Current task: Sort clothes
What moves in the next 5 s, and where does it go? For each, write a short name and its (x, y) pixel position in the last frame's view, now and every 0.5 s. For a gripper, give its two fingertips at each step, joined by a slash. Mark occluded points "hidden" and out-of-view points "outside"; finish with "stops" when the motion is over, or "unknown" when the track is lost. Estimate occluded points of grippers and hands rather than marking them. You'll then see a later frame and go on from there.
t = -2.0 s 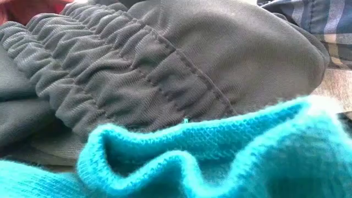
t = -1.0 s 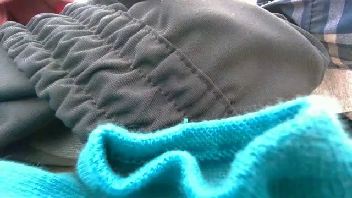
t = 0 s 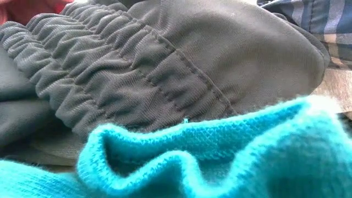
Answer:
robot's right gripper: (284, 63)/(283, 63) (284, 63)/(283, 63) (284, 63)/(283, 63) (284, 63)/(283, 63) (284, 63)/(283, 63) (284, 63)/(283, 63) (282, 60)/(281, 61) (277, 47)/(277, 47) (287, 45)/(287, 45) (274, 35)/(274, 36) (259, 53)/(257, 56)

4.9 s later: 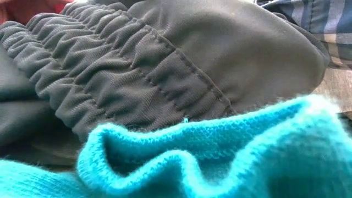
blue plaid garment: (318, 28) (318, 28) (318, 28) (320, 30) (324, 38) (328, 52) (332, 68) (335, 82) stops
robot's right gripper: (260, 47)/(258, 50) (259, 70)/(255, 74) (254, 84)/(253, 85) (238, 52)/(238, 52) (225, 1)/(225, 1) outside outside (181, 1)/(181, 1) (175, 59)/(175, 59) (167, 90)/(171, 93) (170, 59)/(176, 65)

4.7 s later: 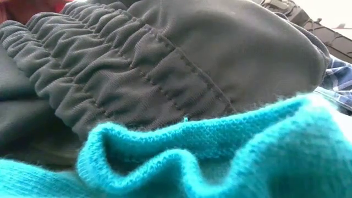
robot's right gripper: (166, 87)/(172, 91) (180, 39)/(186, 45) outside/(213, 6) outside (223, 18)/(232, 24) (202, 51)/(209, 56) (194, 3)/(195, 4) outside outside (189, 25)/(189, 25) (192, 67)/(192, 67)

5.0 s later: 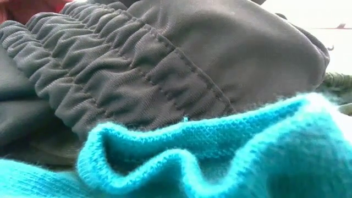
robot's right gripper: (192, 67)/(192, 67) (189, 62)/(194, 66) (192, 31)/(197, 37) (166, 26)/(170, 32) (153, 34)/(157, 38) (154, 40)/(154, 40) (163, 26)/(163, 26) (193, 67)/(193, 67) (186, 105)/(189, 105) (182, 70)/(189, 73) (193, 20)/(198, 25)

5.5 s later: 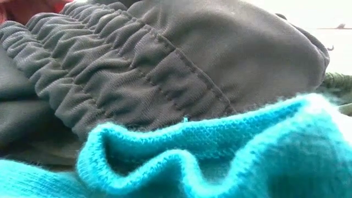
robot's left gripper: (95, 47)/(91, 44) (95, 47)/(91, 44) (95, 45)/(91, 42) (95, 42)/(91, 39) (95, 42)/(91, 38) (94, 28)/(90, 25) (94, 27)/(90, 23) (96, 34)/(92, 30) (96, 39)/(93, 35) (96, 40)/(92, 35) (94, 47)/(90, 42)
robot's right gripper: outside/(200, 2) (182, 21)/(186, 31) (159, 48)/(164, 57) (155, 70)/(156, 71) (170, 22)/(170, 22) outside outside (185, 27)/(185, 27) (191, 64)/(195, 66) (205, 34)/(210, 39) (243, 3)/(248, 9)

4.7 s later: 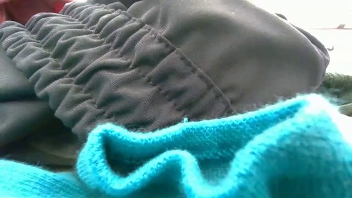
robot's left gripper: (94, 40)/(90, 35) (98, 46)/(94, 40) (111, 71)/(109, 68) (114, 88)/(113, 87) (127, 51)/(127, 51) (146, 6)/(146, 6) (153, 20)/(153, 20) (150, 34)/(152, 31) (150, 33)/(153, 30) (157, 24)/(160, 21) (163, 8)/(166, 4)
robot's right gripper: (222, 14)/(227, 20) (258, 17)/(263, 23) (261, 36)/(266, 44) (267, 43)/(270, 51) (264, 51)/(267, 56) (263, 51)/(267, 56) (264, 51)/(267, 56) (264, 51)/(267, 56) (267, 55)/(270, 61) (295, 65)/(291, 75) (292, 52)/(288, 66)

